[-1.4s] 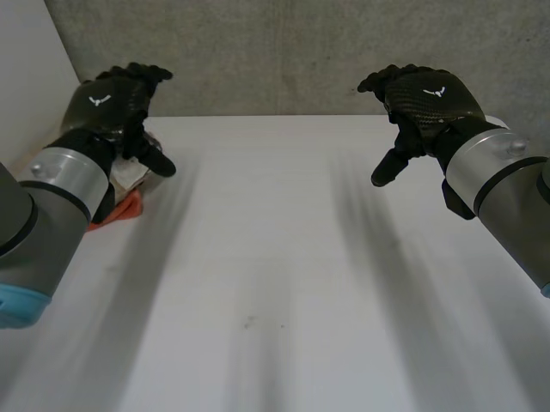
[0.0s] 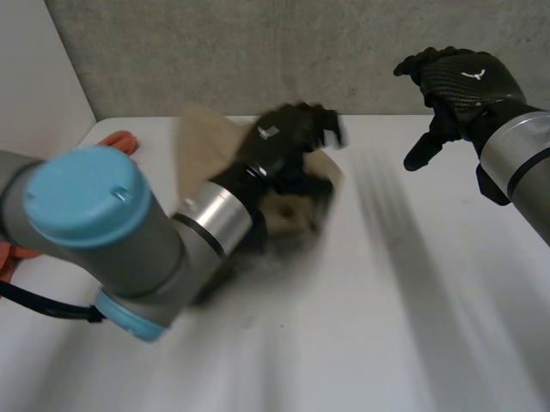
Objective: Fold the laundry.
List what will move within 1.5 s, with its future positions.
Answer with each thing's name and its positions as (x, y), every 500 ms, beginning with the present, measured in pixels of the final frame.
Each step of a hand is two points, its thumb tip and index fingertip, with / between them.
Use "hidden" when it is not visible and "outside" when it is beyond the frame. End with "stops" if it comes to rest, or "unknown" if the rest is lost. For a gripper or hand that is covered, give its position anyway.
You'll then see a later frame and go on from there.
khaki shorts: (249, 203) (301, 254) (301, 254) (368, 238)
left robot hand: (327, 188)/(340, 142) (218, 189)/(239, 99) (187, 224)/(213, 145) (205, 224)/(233, 148)
right robot hand: (410, 166)/(396, 72) (426, 231)/(388, 155) (387, 309)/(371, 276) (457, 180)/(442, 152)

